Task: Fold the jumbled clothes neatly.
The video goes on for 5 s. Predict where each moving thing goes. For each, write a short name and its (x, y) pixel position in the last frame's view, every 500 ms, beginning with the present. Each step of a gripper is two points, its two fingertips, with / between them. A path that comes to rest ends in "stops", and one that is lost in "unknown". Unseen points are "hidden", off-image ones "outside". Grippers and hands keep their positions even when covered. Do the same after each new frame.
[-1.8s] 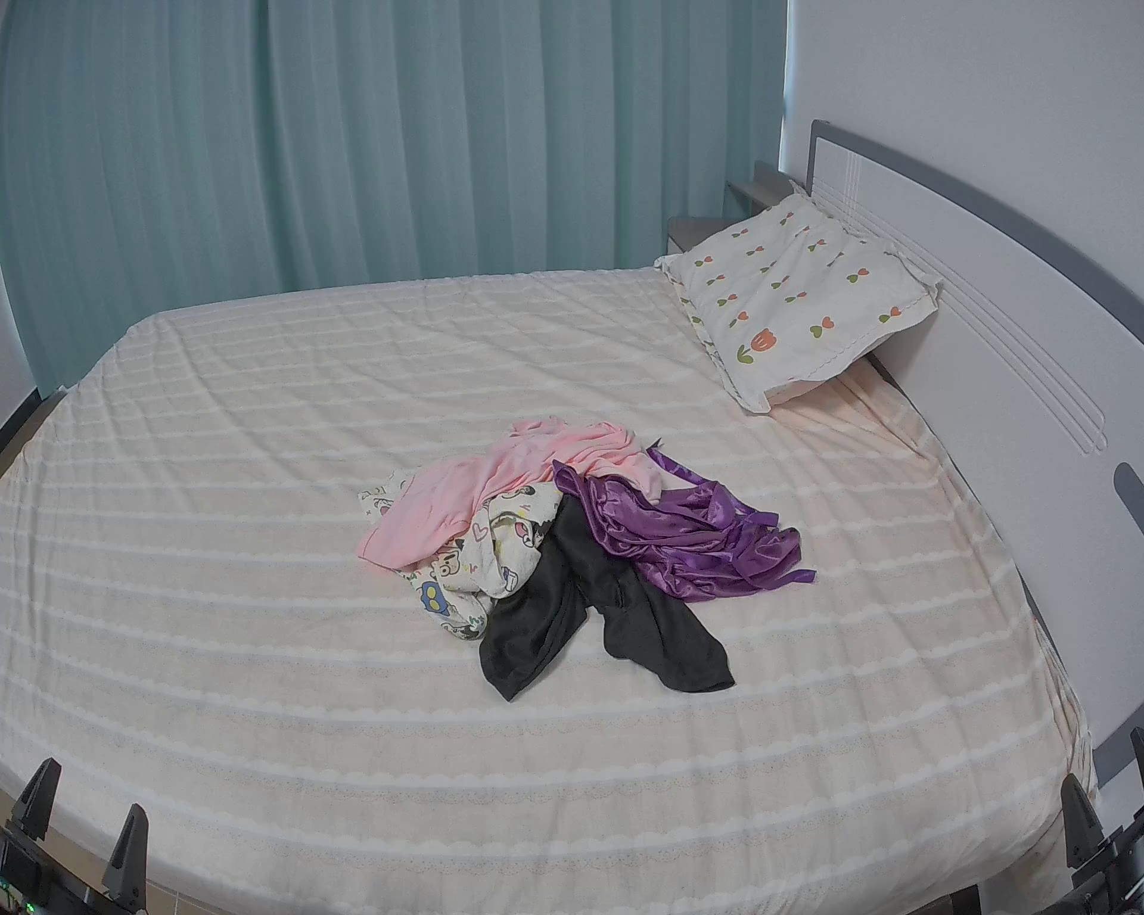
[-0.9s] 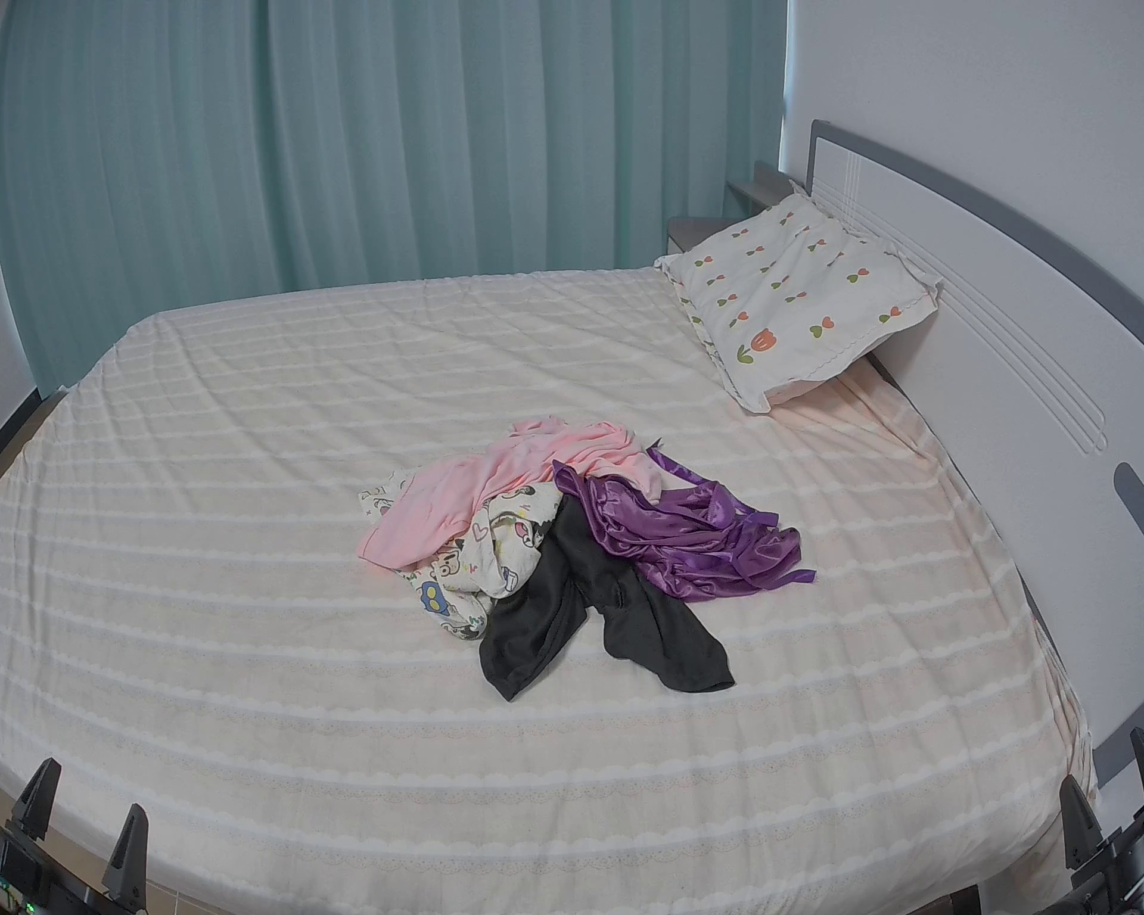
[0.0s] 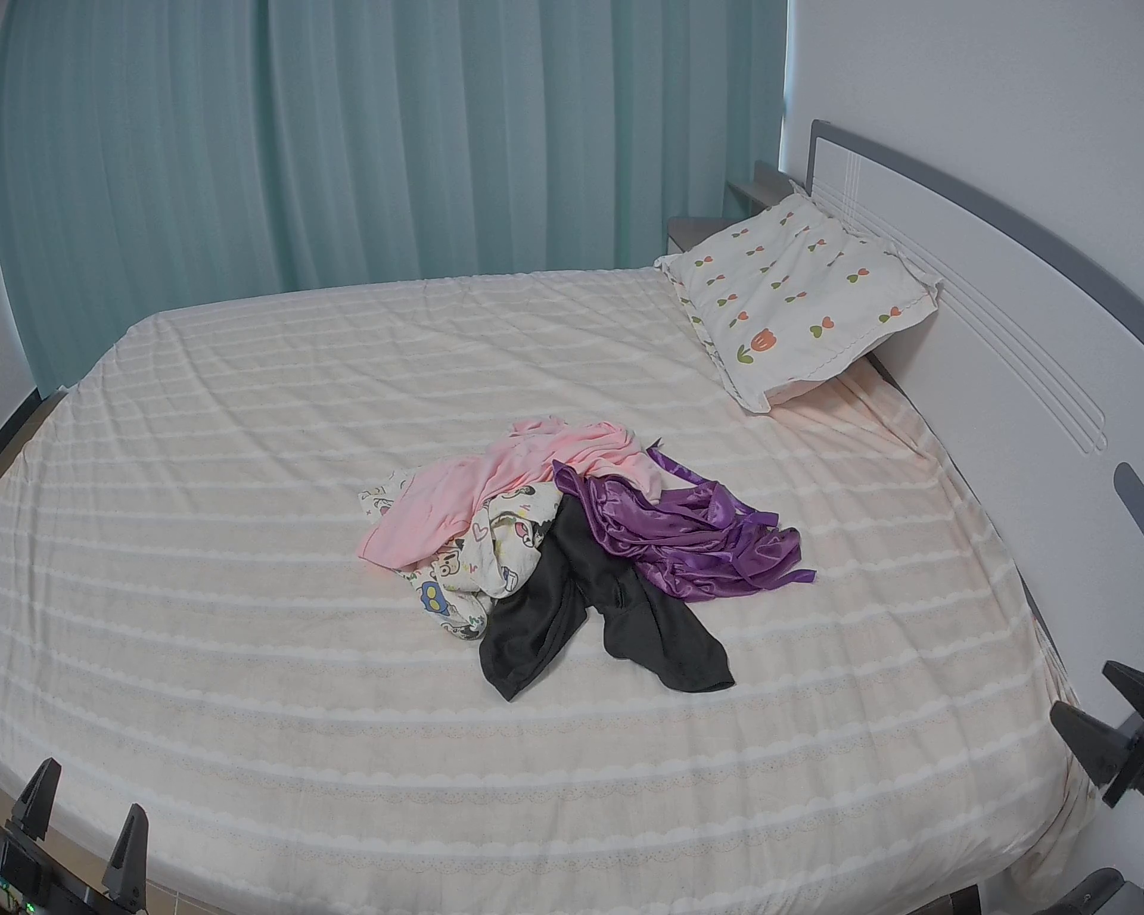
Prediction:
black T-shirt: (594, 593) (594, 593) (594, 593) (594, 593) (594, 593) (595, 593) (615, 599) (647, 622) (661, 633) stops
robot's left gripper: (55, 762)/(136, 806) (55, 762)/(136, 806) (55, 762)/(136, 806) (55, 762)/(136, 806) (55, 762)/(136, 806) (55, 762)/(136, 806) (55, 762)/(136, 806) (55, 762)/(136, 806) (55, 762)/(137, 806) (52, 746)/(131, 806) (123, 735)/(210, 813)
robot's right gripper: (1059, 704)/(1107, 667) (914, 624)/(969, 622) (728, 586)/(799, 604) (670, 616)/(740, 632) (629, 622)/(698, 635) (663, 626)/(668, 627) (729, 637)/(733, 639) (835, 659)/(838, 661) (857, 661)/(860, 664) (853, 662)/(856, 665) (833, 678)/(836, 680)

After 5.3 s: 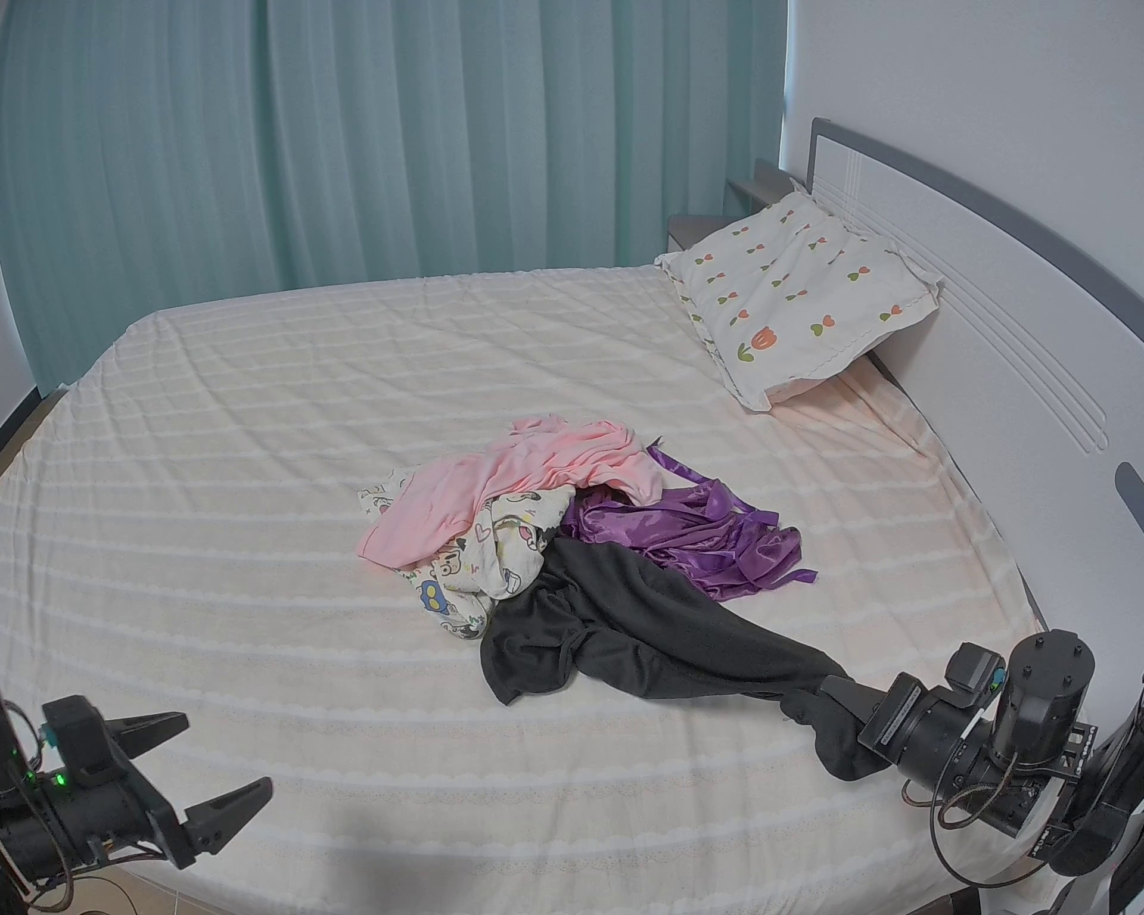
black T-shirt: (652, 640) (652, 640) (652, 640) (652, 640) (652, 641) (657, 639) (668, 633) (679, 627) (677, 658) (671, 672) (663, 672)
robot's left gripper: (183, 719)/(264, 782) (313, 701)/(401, 712) (435, 678)/(522, 662) (467, 672)/(548, 654) (484, 661)/(549, 643) (492, 653)/(497, 651) (463, 546)/(469, 543) (320, 523)/(323, 518) (359, 567)/(363, 562) (367, 580)/(371, 576) (354, 606)/(359, 602)
robot's right gripper: (830, 681)/(833, 684) (829, 682)/(832, 685) (829, 682)/(833, 684) (829, 682)/(832, 685) (827, 686)/(830, 688) (829, 679)/(831, 682) (866, 583)/(868, 586) (918, 485)/(918, 488) (888, 532)/(888, 534) (874, 556)/(876, 558) (873, 557)/(875, 559)

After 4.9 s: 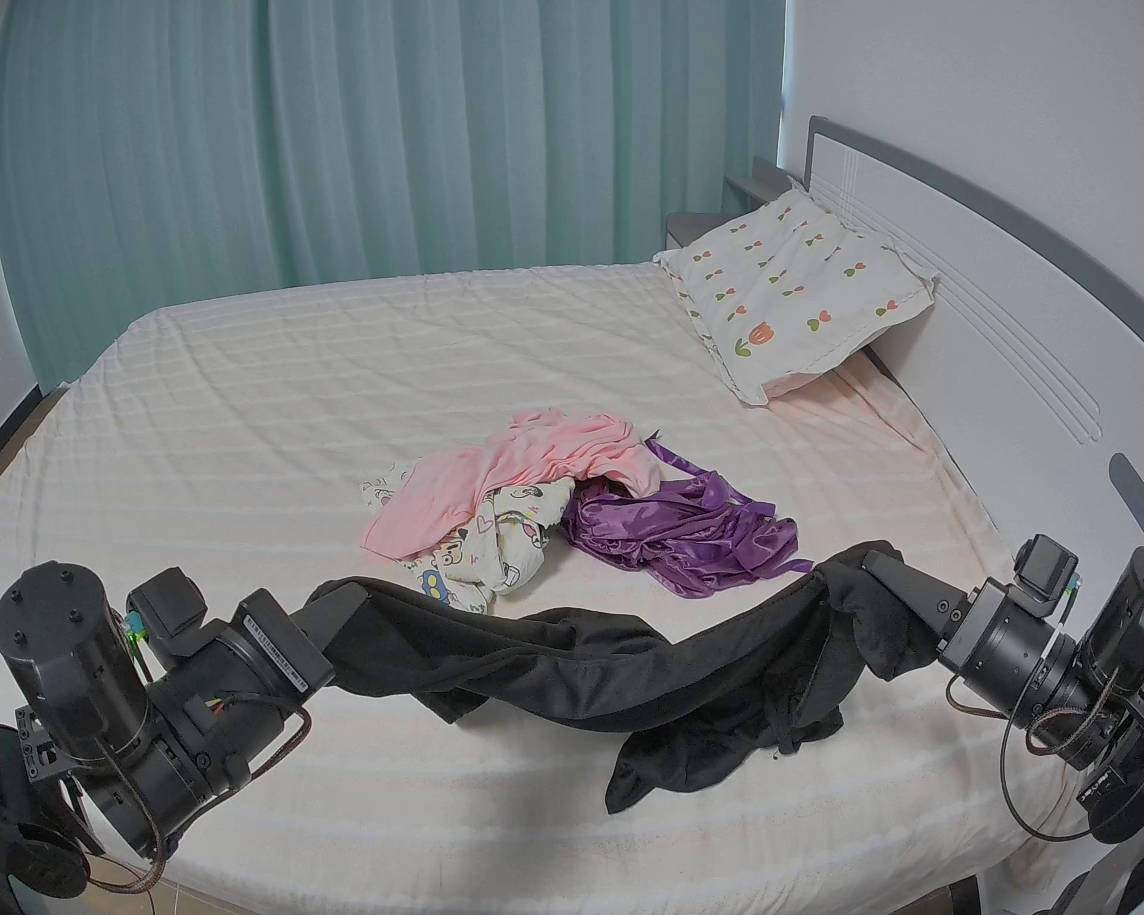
black T-shirt: (665, 672) (656, 672) (654, 674) (653, 675) (660, 678) (659, 685) (649, 696) (640, 707) (636, 718) (640, 722) (649, 719)
robot's left gripper: (355, 595)/(359, 591) (365, 614)/(370, 610) (371, 622)/(376, 618) (373, 623)/(377, 618) (371, 624)/(375, 620) (370, 624)/(374, 620) (370, 630)/(375, 626) (388, 651)/(393, 647) (390, 657)/(395, 653) (390, 665)/(394, 661) (404, 680)/(409, 677)
robot's right gripper: (873, 557)/(875, 559) (863, 571)/(865, 572) (860, 570)/(862, 571) (850, 579)/(852, 581) (851, 577)/(853, 579) (851, 577)/(853, 578) (839, 586)/(841, 588) (822, 602)/(824, 603) (824, 599)/(826, 600) (830, 594)/(832, 596) (836, 605)/(838, 606)

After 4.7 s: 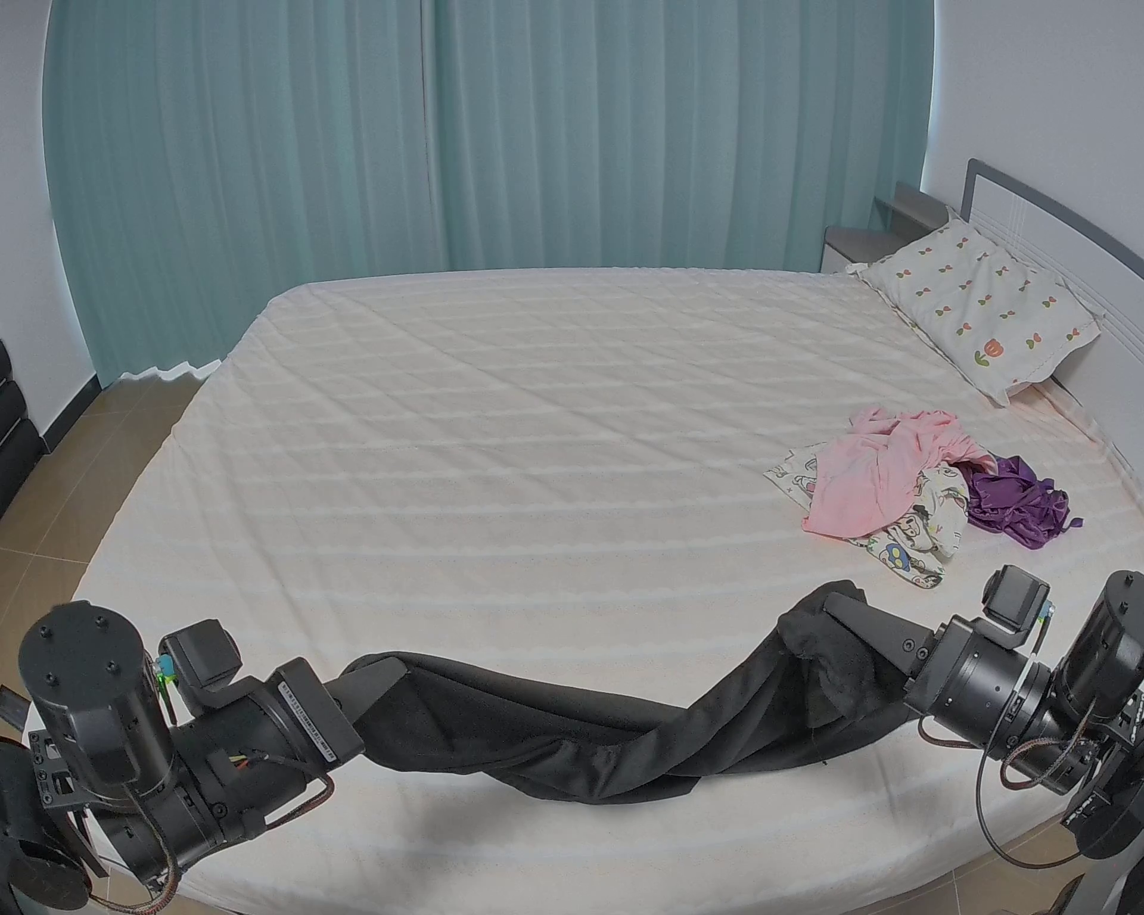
black T-shirt: (642, 724) (653, 716) (665, 708) (665, 680) (685, 522) (669, 525) (665, 579) (665, 618) (658, 641) (652, 664) (651, 668)
robot's left gripper: (393, 669)/(398, 665) (407, 682)/(412, 679) (403, 678)/(408, 675) (344, 593)/(346, 589) (310, 464)/(313, 458) (355, 480)/(359, 475) (402, 472)/(407, 468) (427, 488)/(431, 484) (404, 515)/(449, 467) (358, 523)/(407, 467) (347, 629)/(402, 572)
robot's right gripper: (835, 599)/(837, 600) (840, 613)/(842, 614) (878, 632)/(877, 631) (992, 420)/(988, 424) (1005, 198)/(1005, 204) (927, 256)/(927, 261) (891, 311)/(892, 316) (865, 365)/(867, 370) (812, 392)/(842, 437) (815, 451)/(855, 499) (836, 585)/(880, 631)

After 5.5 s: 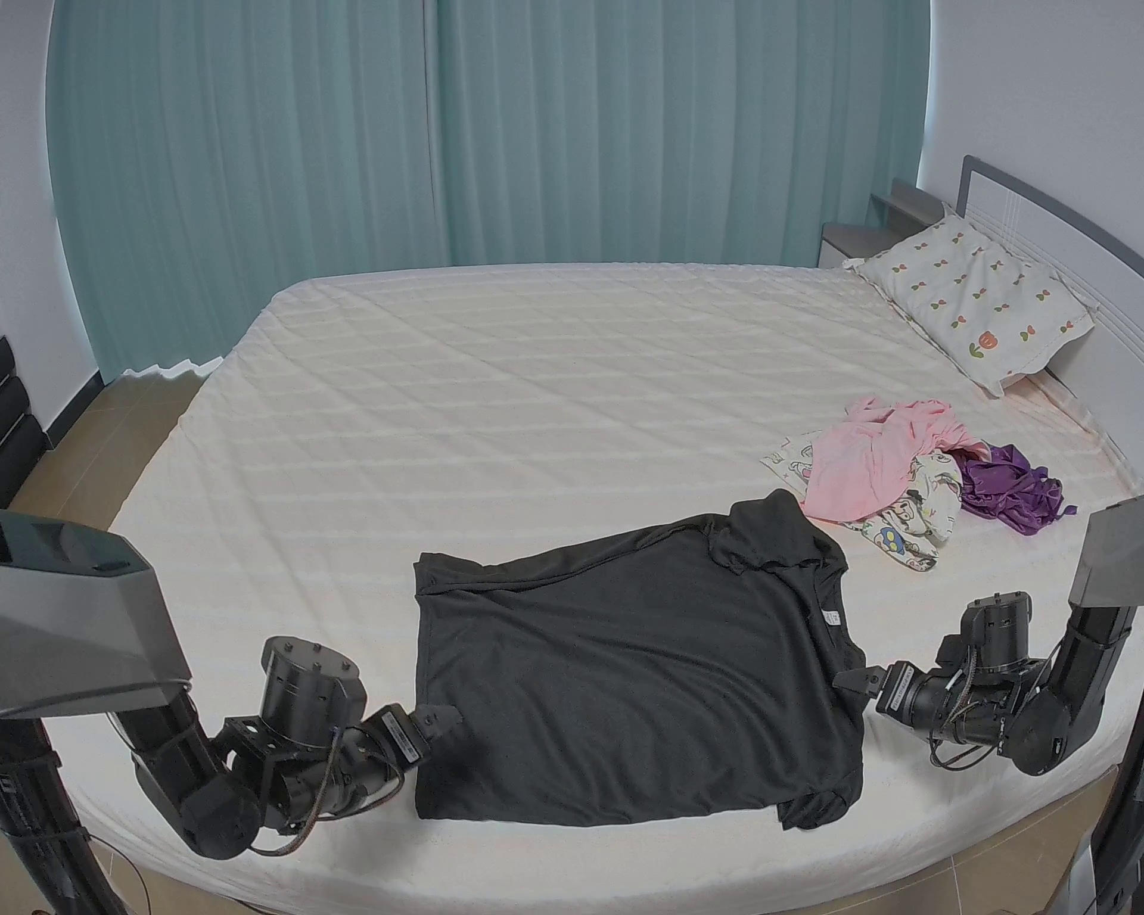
black T-shirt: (651, 668) (651, 668) (652, 664) (654, 659) (645, 647) (638, 631) (634, 626) (630, 624) (629, 619) (628, 613) (624, 609)
robot's left gripper: (385, 759)/(453, 714) (410, 784)/(480, 745) (423, 777)/(461, 756) (401, 701)/(404, 698) (387, 691)/(390, 688) (379, 668)/(382, 664) (351, 657)/(353, 653) (332, 645)/(333, 641) (319, 639)/(321, 635) (320, 642)/(322, 639) (321, 649)/(323, 645)
robot's right gripper: (838, 678)/(889, 710) (833, 685)/(885, 716) (829, 682)/(879, 713) (825, 676)/(862, 701) (847, 601)/(849, 604) (841, 549)/(843, 552) (811, 528)/(846, 565) (827, 573)/(860, 613) (791, 616)/(822, 643) (835, 592)/(838, 594) (849, 553)/(852, 556)

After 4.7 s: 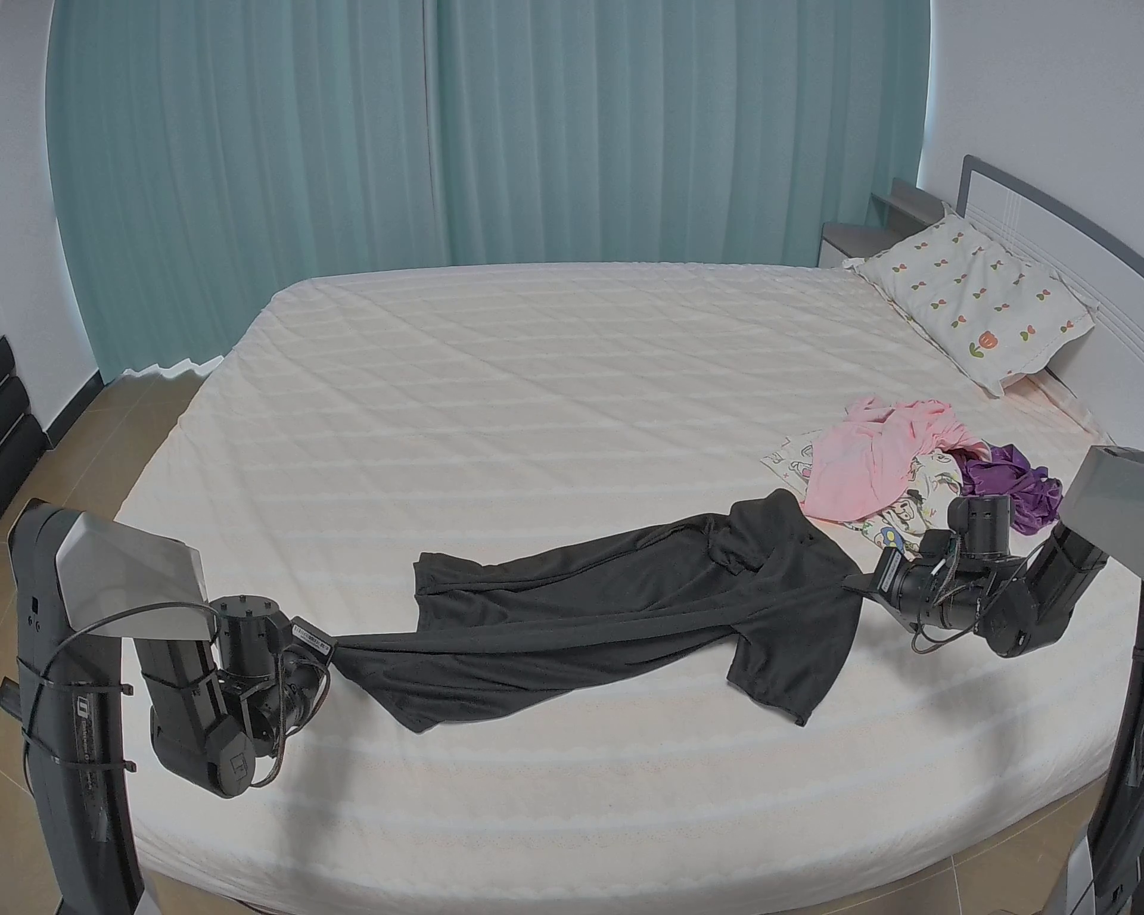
black T-shirt: (627, 611) (622, 608) (622, 608) (622, 608) (622, 609) (631, 622) (644, 649) (657, 675) (662, 691) stops
robot's left gripper: (321, 644)/(322, 641) (322, 649)/(323, 646) (323, 650)/(324, 647) (323, 651)/(324, 647) (323, 650)/(325, 647) (327, 660)/(329, 656) (332, 699)/(336, 696) (338, 749)/(342, 747) (362, 839)/(367, 839) (317, 820)/(400, 815) (328, 702)/(394, 667)
robot's right gripper: (850, 582)/(852, 584) (835, 552)/(847, 562) (824, 561)/(867, 595) (789, 641)/(837, 670) (798, 658)/(819, 670) (853, 692)/(856, 694) (907, 737)/(910, 738) (947, 786)/(950, 786) (956, 824)/(959, 823) (931, 834)/(986, 824) (943, 732)/(995, 737)

